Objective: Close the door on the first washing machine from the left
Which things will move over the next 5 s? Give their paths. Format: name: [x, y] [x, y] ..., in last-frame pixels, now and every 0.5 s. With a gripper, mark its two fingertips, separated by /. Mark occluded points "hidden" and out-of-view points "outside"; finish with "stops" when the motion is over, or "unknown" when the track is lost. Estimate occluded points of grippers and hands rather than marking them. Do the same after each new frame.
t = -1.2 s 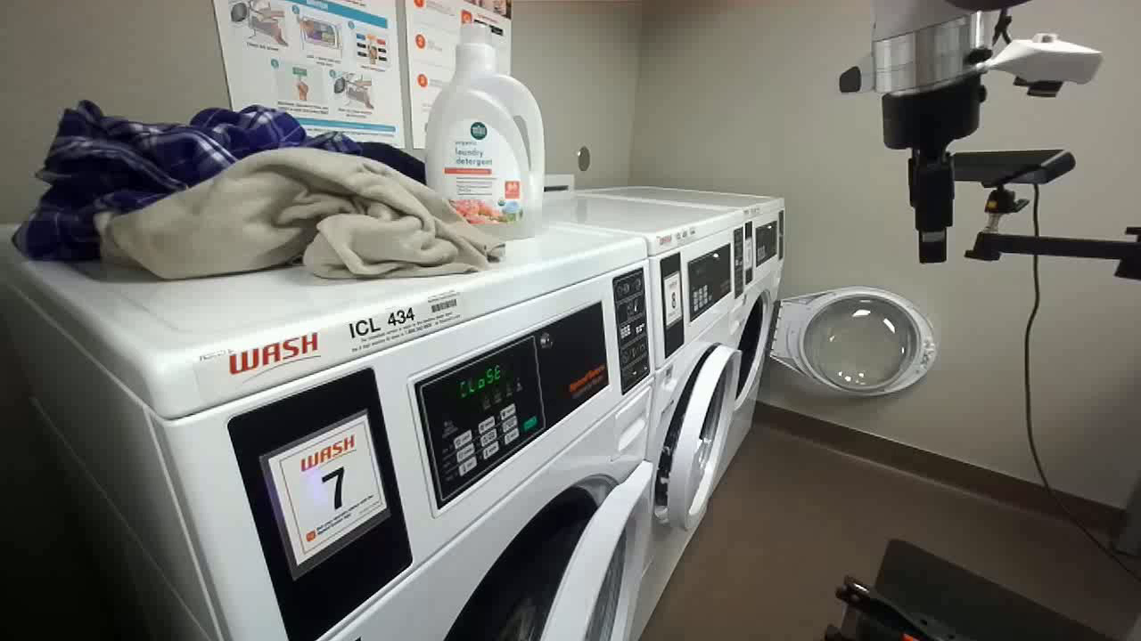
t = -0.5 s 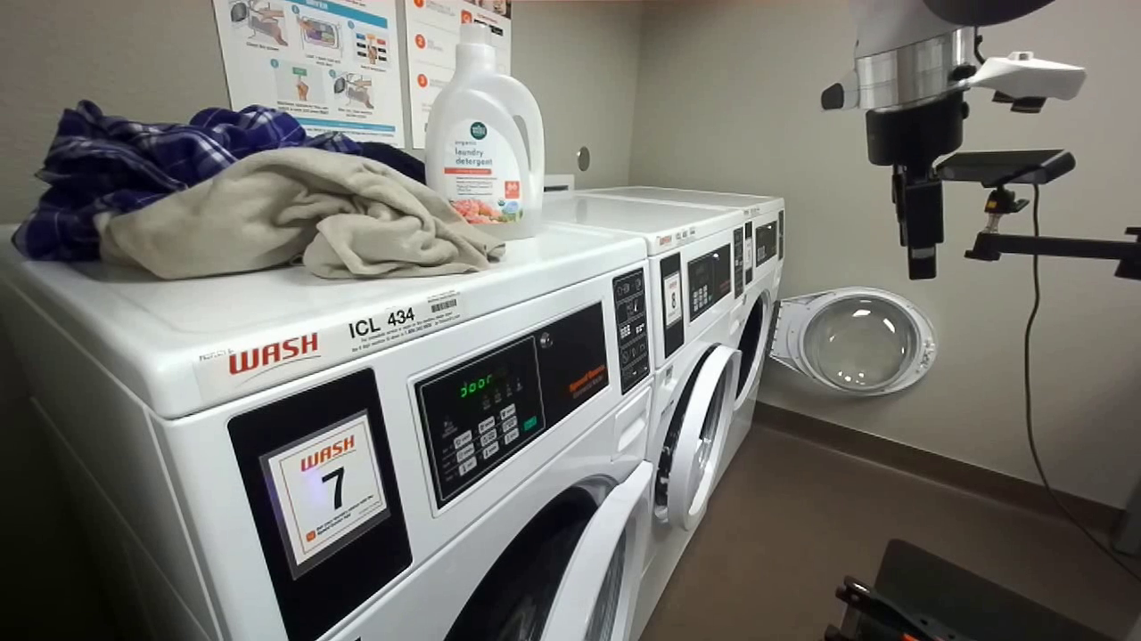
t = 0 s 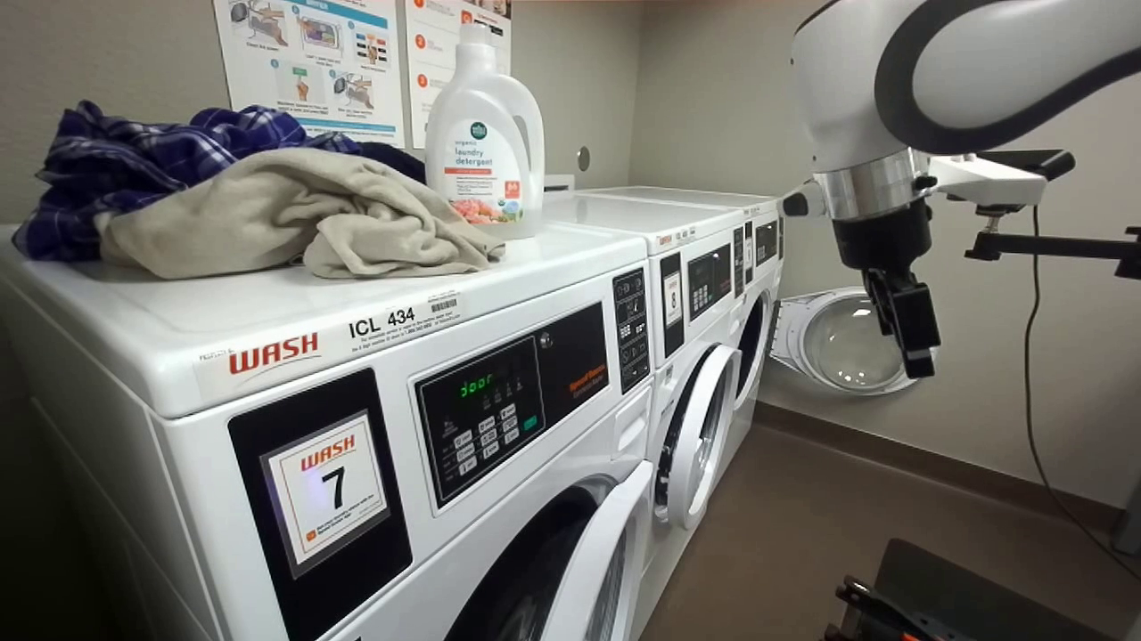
white round washer door: [601, 586] [601, 586] [601, 586] [601, 586] [601, 586] [601, 586] [601, 586] [583, 584] [568, 582] [557, 580] [558, 580]
gripper: [888, 332]/[915, 371] [840, 394]/[872, 438] [792, 435]/[825, 482] [773, 498]/[816, 552] [756, 551]/[801, 615] [711, 564]/[754, 632] [643, 549]/[683, 612] [617, 545]/[656, 606] [588, 526]/[614, 591] [592, 522]/[610, 588] [629, 547]/[656, 612]

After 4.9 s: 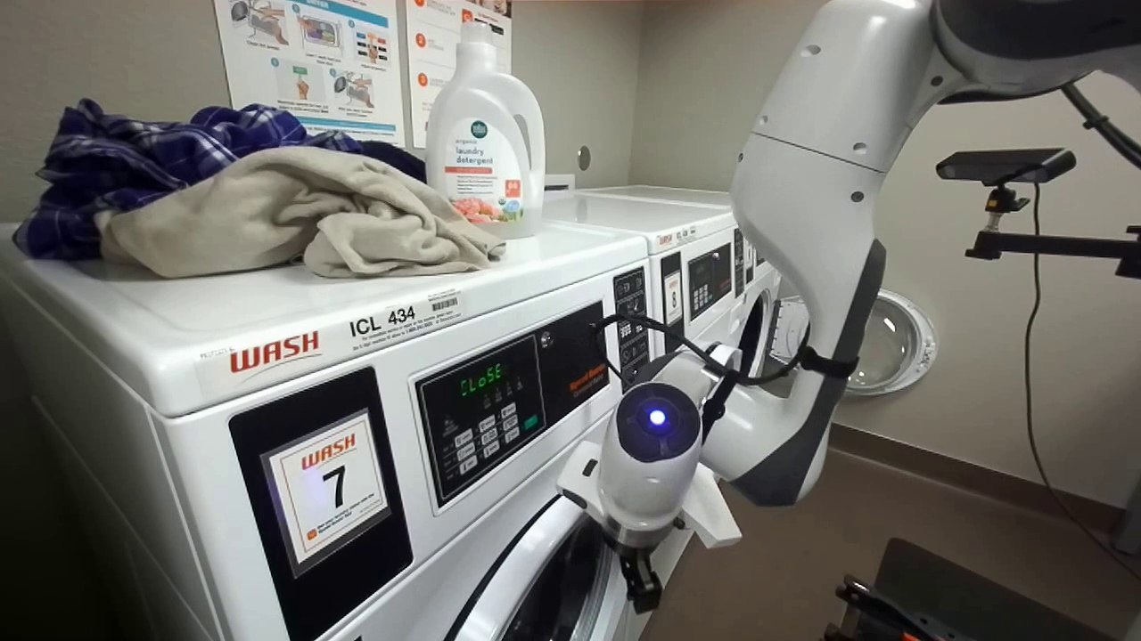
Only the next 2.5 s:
gripper: [612, 529]/[634, 594] [668, 610]/outside [651, 600]/outside [634, 513]/[681, 570] [693, 349]/[751, 385] [731, 247]/[801, 270]

